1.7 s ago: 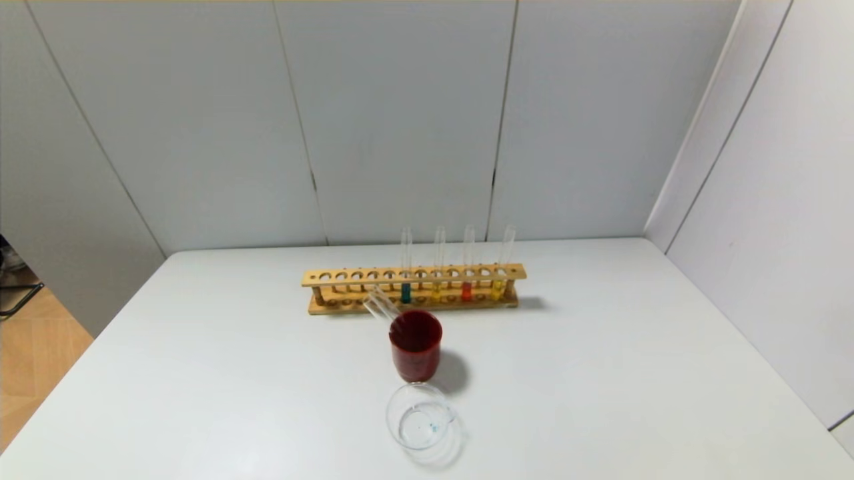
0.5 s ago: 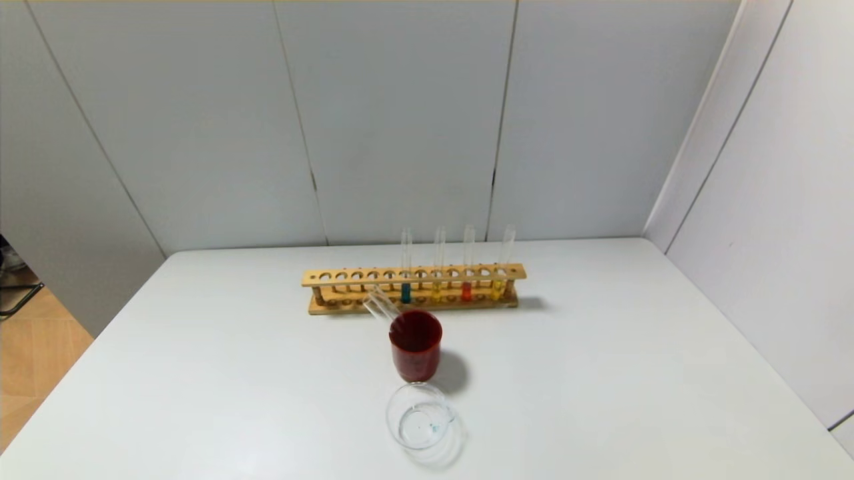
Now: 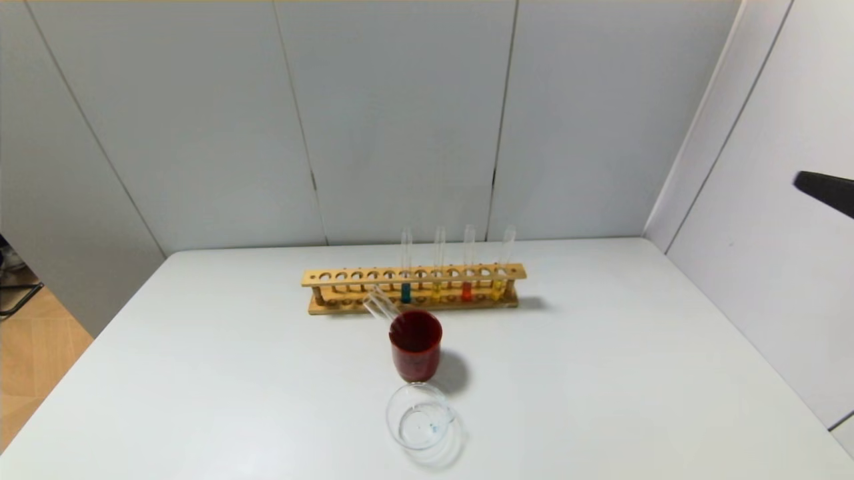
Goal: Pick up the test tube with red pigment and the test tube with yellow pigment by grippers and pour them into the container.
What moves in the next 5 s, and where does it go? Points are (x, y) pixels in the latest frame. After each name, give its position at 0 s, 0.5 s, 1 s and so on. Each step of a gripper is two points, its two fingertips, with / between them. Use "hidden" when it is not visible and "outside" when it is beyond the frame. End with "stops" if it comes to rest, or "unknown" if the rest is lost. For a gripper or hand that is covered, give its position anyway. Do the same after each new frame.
test tube with yellow pigment: (503, 264) (503, 264) (503, 264) (503, 264) (503, 264) (503, 264) (503, 264) (503, 263) (503, 263) (532, 239) (561, 216)
robot's right gripper: (797, 163)/outside (605, 203)/(655, 196) (544, 255)/(585, 237) (516, 263)/(554, 244) (496, 255)/(533, 238) (486, 260)/(522, 242) (479, 256)/(509, 240) (490, 250)/(497, 247) (493, 243)/(499, 240) (514, 165)/(521, 163) (546, 154)/(554, 150)

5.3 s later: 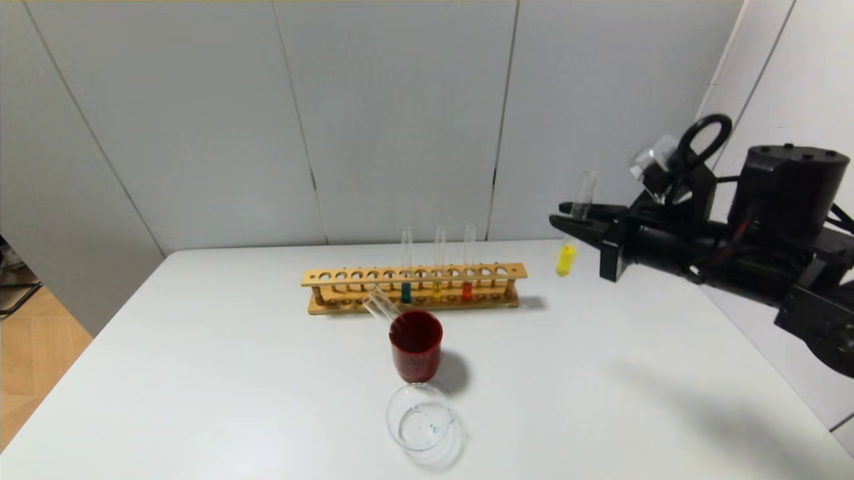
test tube with yellow pigment: (576, 224) (558, 320) (534, 365) (511, 373) (493, 374) (484, 370) (470, 367) (468, 368) (467, 371) stops
robot's right gripper: (560, 215)/(568, 208) (531, 321)/(536, 308) (509, 358)/(512, 344) (481, 361)/(482, 347) (480, 362)/(478, 349) (480, 357)/(477, 344) (470, 361)/(466, 349) (469, 355)/(464, 344) stops

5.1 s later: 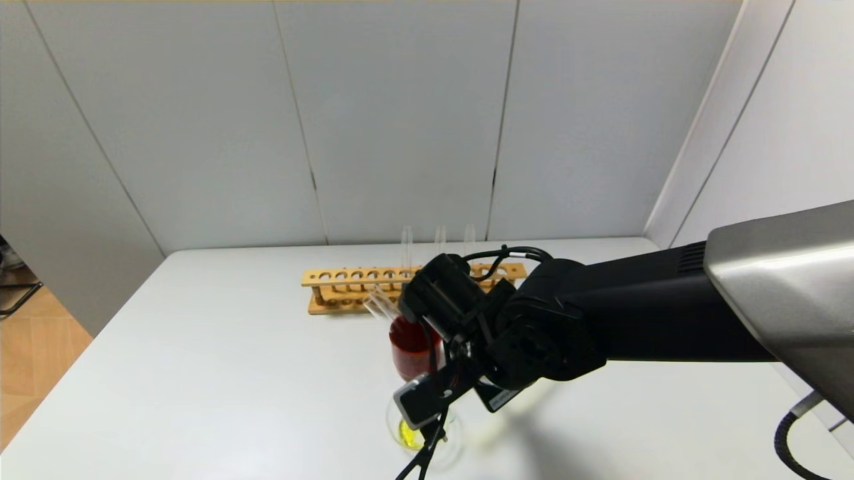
test tube with yellow pigment: (460, 372) (456, 371) (451, 370) (447, 369) (444, 370) (442, 370) (440, 370) (439, 367) (432, 353) (429, 323) (440, 229)
robot's right gripper: (466, 355)/(459, 345) (465, 347)/(457, 336) (465, 345)/(457, 335) (455, 342)/(446, 332) (457, 341)/(448, 332) (453, 338)/(444, 329) (456, 332)/(446, 324) (455, 331)/(445, 323) (447, 352)/(440, 341) (422, 352)/(425, 338) (420, 203)/(432, 201)

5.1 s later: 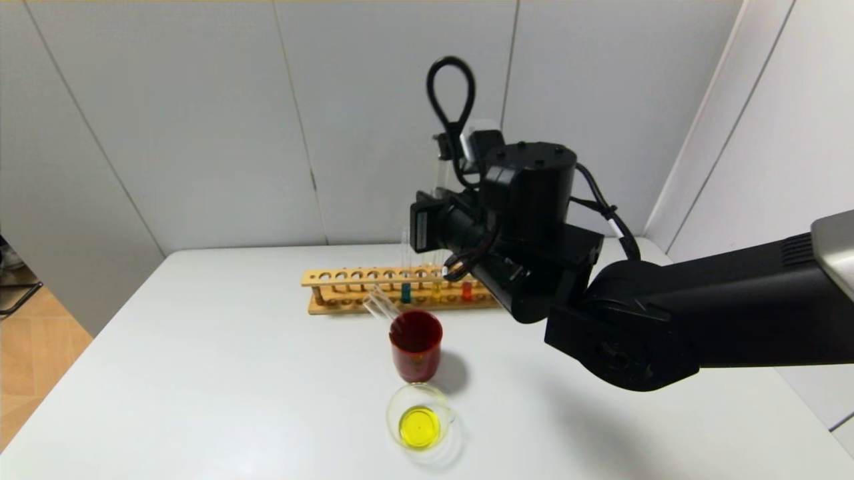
test tube with yellow pigment: (442, 216) (439, 227) (421, 268) (419, 298) (418, 307) (419, 311) (421, 316) stops
robot's right gripper: (425, 188)/(438, 187) (432, 203)/(444, 204) (411, 249)/(423, 248) (408, 276)/(419, 274) (409, 278)/(419, 275) (407, 281)/(417, 278) (394, 287)/(429, 275) (383, 278)/(445, 258) (438, 251)/(501, 239) (490, 258)/(553, 254) (484, 257)/(541, 255)

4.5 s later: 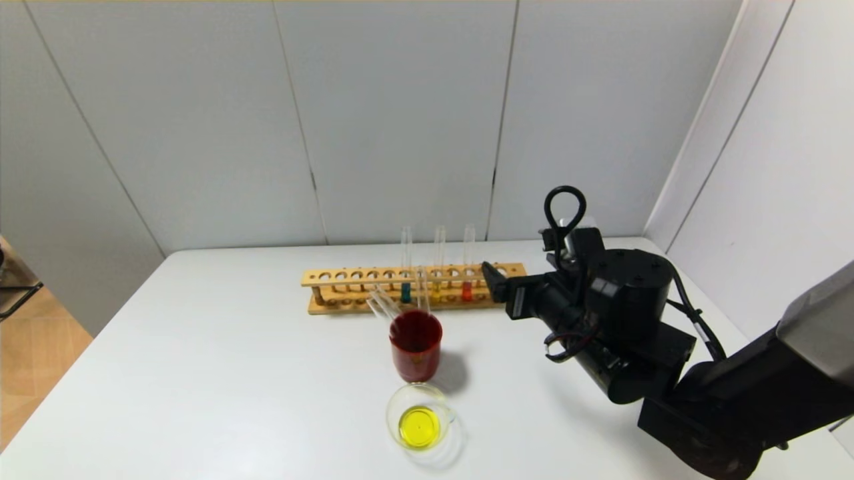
test tube with red pigment: (468, 264) (468, 264) (468, 264) (468, 264) (468, 264) (468, 264) (468, 264) (469, 261) (473, 237) (492, 195) (527, 236)
robot's right gripper: (491, 260)/(554, 256) (483, 257)/(540, 254) (472, 260)/(525, 254) (467, 251)/(519, 245) (460, 253)/(511, 245) (453, 257)/(503, 248) (460, 252)/(488, 247) (467, 251)/(475, 250) (468, 227)/(476, 226) (485, 162)/(494, 162) (525, 197)/(535, 192)

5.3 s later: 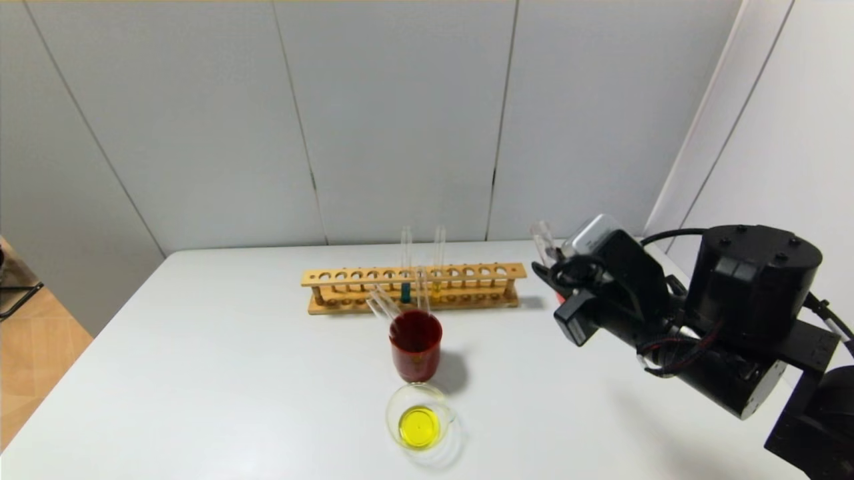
test tube with red pigment: (551, 264) (510, 330) (488, 372) (477, 378) (472, 374) (465, 374) (457, 377) (452, 382) (450, 385) (448, 375) (447, 373)
robot's right gripper: (542, 259)/(552, 250) (499, 329)/(504, 317) (484, 369)/(485, 356) (471, 375)/(471, 362) (479, 371)/(476, 359) (475, 360)/(471, 348) (472, 361)/(467, 350) (470, 369)/(464, 358) (468, 371)/(461, 360) (467, 360)/(461, 350) (466, 358)/(460, 348)

